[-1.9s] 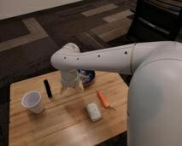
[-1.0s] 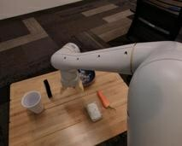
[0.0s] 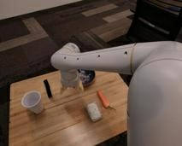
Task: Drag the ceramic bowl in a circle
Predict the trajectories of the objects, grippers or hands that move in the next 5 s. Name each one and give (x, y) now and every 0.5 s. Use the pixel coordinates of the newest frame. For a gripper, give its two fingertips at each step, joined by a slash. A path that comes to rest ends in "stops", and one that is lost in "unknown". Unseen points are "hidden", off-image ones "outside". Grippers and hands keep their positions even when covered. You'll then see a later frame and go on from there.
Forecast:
robot's right gripper: (64, 95)/(82, 93) (64, 95)/(82, 93) (64, 95)/(82, 93) (64, 95)/(82, 93) (64, 95)/(82, 93) (66, 94)/(83, 93) (69, 92)/(86, 90) (73, 89)/(89, 86) (73, 86)/(88, 81) (73, 86)/(88, 81) (70, 86)/(85, 80)

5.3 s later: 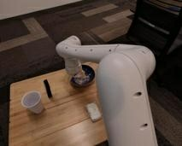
robot's right gripper: (68, 85)/(82, 79) (66, 83)/(78, 76) (70, 79)/(81, 72) (73, 71)/(84, 64) (82, 70)/(93, 64) (86, 72)/(99, 67) (82, 80)/(95, 75) (70, 85)/(84, 78) (62, 84)/(73, 75) (61, 80)/(70, 70) (71, 73)/(78, 64)

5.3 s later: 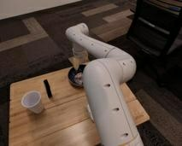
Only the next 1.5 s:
robot's right gripper: (78, 70)/(86, 62) (85, 75)/(95, 67) (83, 79)/(95, 72) (75, 81)/(88, 73)

